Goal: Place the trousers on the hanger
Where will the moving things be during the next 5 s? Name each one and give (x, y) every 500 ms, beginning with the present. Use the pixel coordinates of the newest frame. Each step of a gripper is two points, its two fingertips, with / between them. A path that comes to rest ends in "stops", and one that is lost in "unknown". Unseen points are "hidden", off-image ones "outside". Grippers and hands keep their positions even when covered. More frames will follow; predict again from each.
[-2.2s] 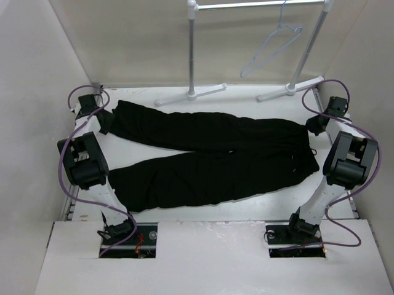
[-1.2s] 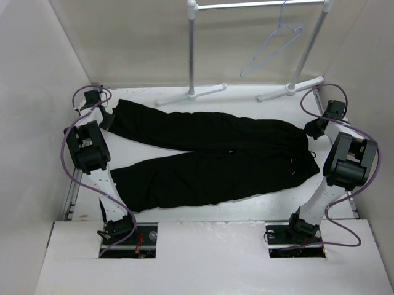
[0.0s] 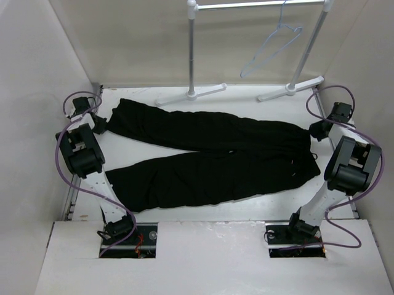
black trousers: (211, 156) (208, 160) (207, 160) (207, 160) (205, 159) (198, 155) (198, 155) (198, 155) (198, 155) (198, 155) (198, 148)
robot's left gripper: (106, 129)/(106, 129) (93, 142)/(94, 140) (101, 153)/(105, 144) (103, 179)/(108, 169) (101, 157)/(101, 156) (98, 160)/(102, 152) (99, 201)/(101, 190) (100, 191)/(100, 189) (102, 164)/(102, 163) (109, 169)/(110, 167) (97, 163)/(97, 162)
robot's right gripper: (310, 132)/(310, 132) (310, 131)/(310, 131) (301, 109)/(306, 119) (258, 130)/(263, 135) (258, 150)/(264, 154) (267, 154)/(268, 155) (251, 166)/(258, 169) (254, 168)/(264, 173) (296, 175)/(300, 181) (298, 178)/(302, 185) (303, 172)/(303, 172)

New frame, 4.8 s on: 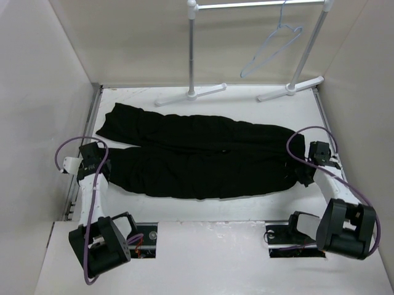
black trousers: (198, 155) (198, 138) (199, 130) (200, 125) (201, 125) (201, 127) (203, 145) (203, 154) (208, 154) (237, 154) (219, 155)
robot's left gripper: (105, 171)/(105, 170) (84, 136)/(84, 135) (93, 104)/(93, 103) (99, 103)/(103, 98) (121, 113)/(127, 105) (114, 133)/(118, 125) (102, 160)/(105, 152) (113, 149)/(119, 140) (127, 150)/(134, 142) (148, 139)/(156, 132) (120, 138)/(127, 128)
robot's right gripper: (299, 179)/(299, 179) (305, 151)/(305, 151) (297, 125)/(297, 125) (290, 110)/(296, 120) (298, 120)/(302, 128) (294, 132)/(294, 133) (307, 157)/(307, 157) (309, 158)/(313, 175) (310, 159)/(311, 160) (339, 111)/(340, 112) (231, 106)/(232, 107)

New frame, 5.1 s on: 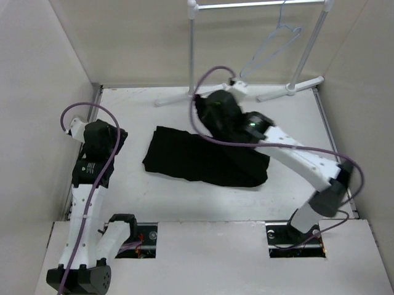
black trousers: (208, 155) (184, 160) (182, 160) (182, 160) (182, 160) (182, 160) (182, 160) (182, 160) (182, 165) (180, 168) (178, 168)
robot's left gripper: (116, 140)/(122, 130) (105, 145)/(110, 134) (160, 154)/(169, 148) (151, 159)/(158, 152) (213, 129)/(224, 126) (223, 143)/(229, 143) (221, 142)/(227, 142) (221, 143)/(227, 143) (221, 143)/(227, 143) (215, 143)/(224, 141) (182, 149)/(191, 145)
robot's right gripper: (206, 110)/(207, 111) (152, 161)/(169, 162) (219, 158)/(221, 159) (227, 163)/(235, 166) (231, 165)/(232, 165) (233, 165)/(233, 165) (232, 178)/(239, 180) (231, 165)/(233, 165) (232, 171)/(232, 171) (233, 181)/(241, 184) (212, 168)/(212, 168)

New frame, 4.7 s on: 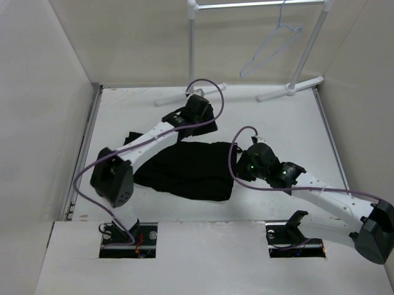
black trousers: (179, 168) (178, 168) (177, 168) (177, 168) (182, 161) stops
light blue hanger: (274, 47) (274, 47) (274, 47) (274, 47) (274, 47) (272, 46) (268, 58) (264, 75) (255, 112) (245, 146) (242, 154)
robot's left gripper: (206, 131)/(217, 128) (161, 166)/(167, 160) (155, 158)/(161, 151) (199, 171)/(205, 169) (213, 154)/(218, 152) (199, 157)/(206, 154) (183, 151)/(192, 146) (185, 125)/(196, 120) (229, 134)/(241, 132) (238, 141)/(250, 141) (246, 144)/(248, 144)
robot's right gripper: (230, 173)/(230, 173) (215, 178)/(215, 178) (214, 162)/(220, 165) (245, 101)/(246, 101) (255, 53)/(266, 61) (250, 55)/(253, 57) (252, 51)/(252, 51) (255, 75)/(255, 75) (243, 147)/(243, 147) (242, 166)/(242, 166) (243, 172)/(243, 172)

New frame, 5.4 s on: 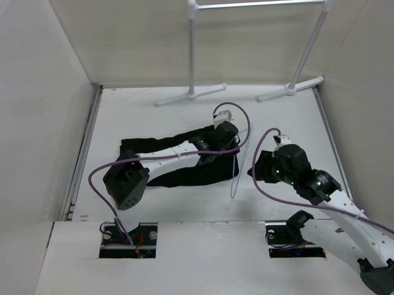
black trousers: (183, 159) (183, 159) (183, 159) (183, 159) (189, 157) (199, 154) (203, 152) (204, 150) (209, 147) (213, 144) (221, 136)
light blue hanger: (239, 159) (236, 158) (234, 155) (235, 154) (224, 155) (205, 157) (200, 155) (203, 143) (208, 135) (214, 129) (225, 116)
robot's left gripper: (238, 148)/(239, 148) (231, 150)/(232, 150) (226, 147)/(227, 146) (228, 149)/(229, 148) (217, 152)/(218, 151) (188, 152)/(189, 151) (198, 147)/(199, 147) (210, 120)/(211, 120) (216, 115)/(217, 115) (218, 115)/(220, 115) (191, 100)/(210, 94)
robot's right gripper: (248, 171)/(256, 172) (240, 152)/(244, 154) (229, 151)/(237, 155) (227, 150)/(236, 154) (237, 143)/(237, 143) (252, 140)/(252, 140) (252, 142)/(255, 145) (237, 140)/(241, 142) (209, 141)/(216, 140) (203, 139)/(203, 139) (215, 129)/(215, 129)

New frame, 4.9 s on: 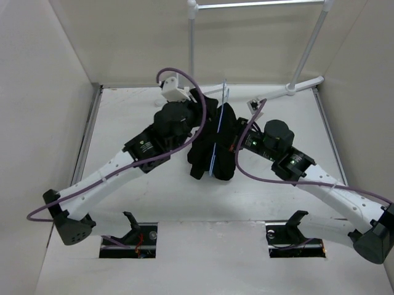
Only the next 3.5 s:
black trousers: (214, 143) (236, 114) (253, 78) (257, 70) (271, 77) (264, 69) (267, 78) (263, 74)
light blue hanger: (219, 127) (241, 88) (260, 54) (266, 44) (274, 47) (270, 46) (272, 49) (268, 47)
robot's left gripper: (204, 103)/(216, 100) (167, 115)/(189, 107) (164, 143)/(184, 135) (163, 148)/(183, 138) (166, 149)/(186, 140) (165, 151)/(184, 140) (165, 153)/(186, 143) (178, 160)/(200, 155)
robot's right gripper: (210, 135)/(210, 135) (235, 83)/(235, 83) (244, 49)/(244, 49) (253, 43)/(253, 43) (257, 48)/(257, 48) (256, 48)/(265, 60) (276, 94)/(287, 107) (281, 151)/(293, 166)

